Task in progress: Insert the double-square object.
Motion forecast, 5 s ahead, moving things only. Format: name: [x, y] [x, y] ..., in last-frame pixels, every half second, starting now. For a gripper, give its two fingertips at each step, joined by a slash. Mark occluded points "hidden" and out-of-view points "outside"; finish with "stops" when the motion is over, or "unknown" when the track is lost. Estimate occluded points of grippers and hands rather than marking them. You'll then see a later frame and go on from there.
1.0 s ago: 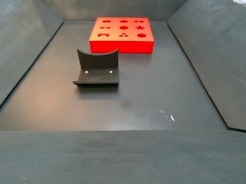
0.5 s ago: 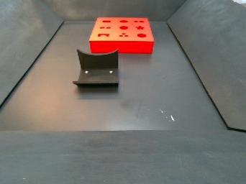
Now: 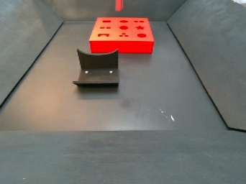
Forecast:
red double-square peg: [119, 1] [118, 5] [115, 7] [111, 8] [106, 9] [104, 10] [105, 11] [106, 12] [105, 12] [105, 14] [105, 17]
robot gripper: outside outside outside outside outside [103, 4]/[104, 2] [105, 5]/[105, 2] [106, 6]/[107, 3] [105, 6]/[106, 4] [105, 10]/[106, 8] [105, 14]/[105, 12]

